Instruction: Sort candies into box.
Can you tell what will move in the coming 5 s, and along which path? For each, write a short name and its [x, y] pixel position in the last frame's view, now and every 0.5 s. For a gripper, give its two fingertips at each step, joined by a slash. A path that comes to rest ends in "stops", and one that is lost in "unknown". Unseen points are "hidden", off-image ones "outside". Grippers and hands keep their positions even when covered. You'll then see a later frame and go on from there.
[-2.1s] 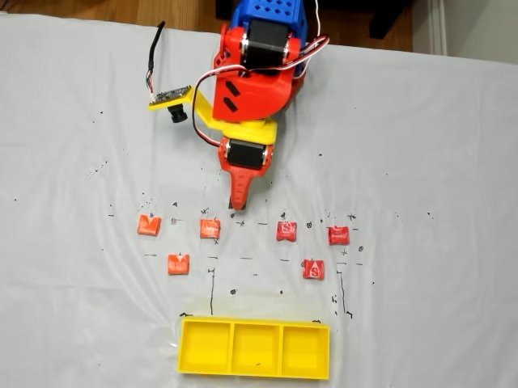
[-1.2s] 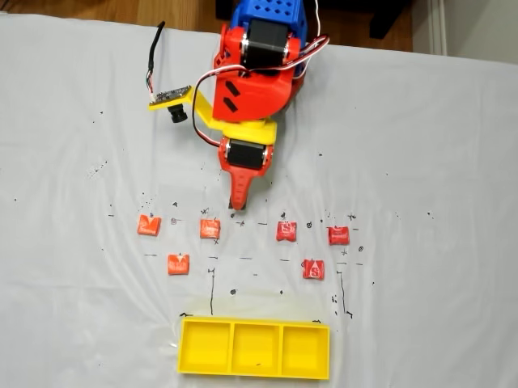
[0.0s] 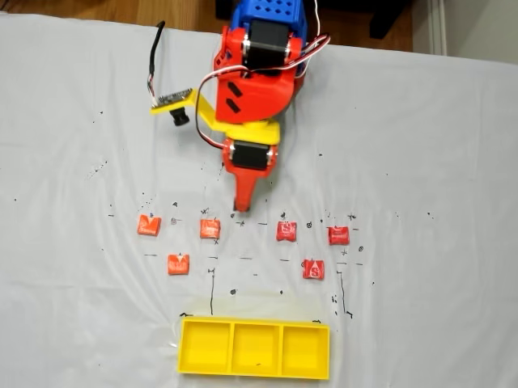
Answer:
gripper: [246, 205]/[246, 205] [263, 190]/[263, 190] [296, 191]/[296, 191] [331, 218]/[331, 218] [342, 228]/[370, 223] [360, 229]/[413, 216] [368, 239]/[434, 224] [366, 247]/[435, 232] [363, 249]/[424, 235] [369, 258]/[385, 254] [354, 285]/[373, 282]

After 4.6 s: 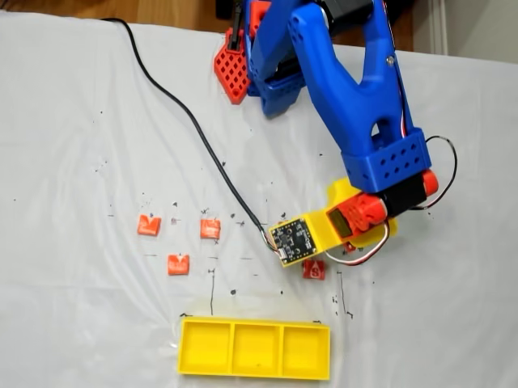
gripper: [366, 252]/[383, 248] [350, 300]/[370, 297] [335, 355]/[356, 355] [336, 378]/[357, 378] [327, 373]/[349, 374] [326, 369]/[381, 370] [329, 334]/[330, 334] [342, 286]/[344, 285] [340, 288]/[389, 278] [336, 289]/[384, 279] [336, 294]/[386, 283]

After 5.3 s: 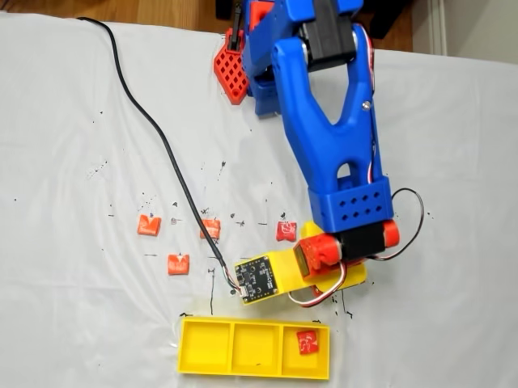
gripper: [337, 299]/[359, 294] [325, 292]/[344, 288] [291, 355]/[314, 353] [277, 378]/[299, 377] [275, 371]/[296, 370] [272, 369]/[335, 365] [274, 346]/[275, 346] [286, 252]/[287, 252] [293, 241]/[333, 232] [298, 244]/[347, 235] [305, 246]/[356, 236]

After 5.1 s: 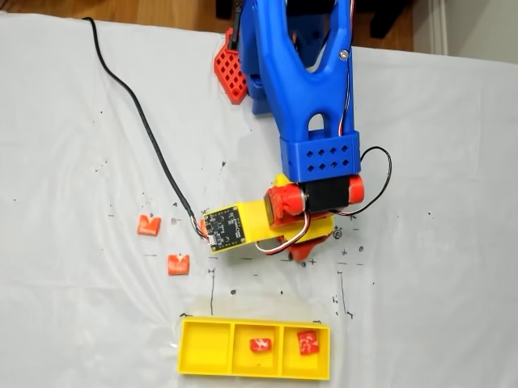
gripper: [305, 245]/[355, 235] [305, 251]/[351, 242] [302, 258]/[318, 255] [279, 279]/[297, 278] [220, 349]/[239, 350] [217, 366]/[236, 366] [219, 364]/[240, 364] [220, 364]/[279, 366] [217, 343]/[219, 343] [220, 249]/[220, 249] [210, 245]/[243, 241]

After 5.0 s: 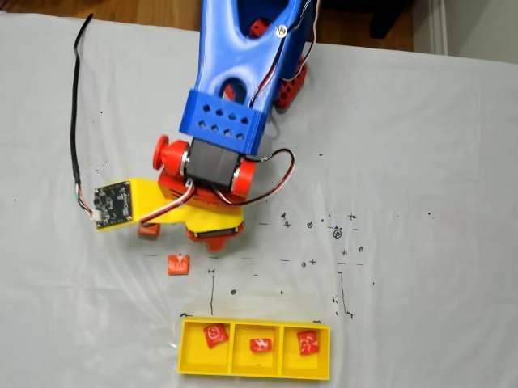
gripper: [210, 245]/[243, 241] [212, 245]/[269, 239] [210, 251]/[260, 245] [214, 259]/[231, 257] [220, 270]/[238, 270] [261, 321]/[282, 321] [307, 367]/[328, 367] [318, 370]/[339, 370] [320, 372]/[344, 372] [320, 372]/[383, 372] [293, 344]/[299, 344]

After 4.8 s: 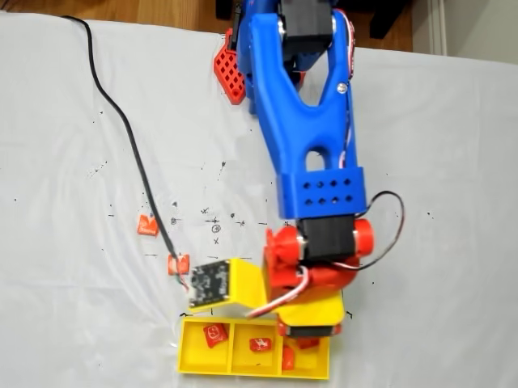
gripper: [312, 356]/[326, 356] [253, 306]/[256, 306] [193, 280]/[193, 280] [169, 279]/[214, 272] [171, 275]/[233, 263] [177, 282]/[237, 269] [180, 281]/[234, 268] [179, 288]/[198, 284] [179, 294]/[198, 291] [216, 307]/[237, 306] [258, 342]/[280, 342]

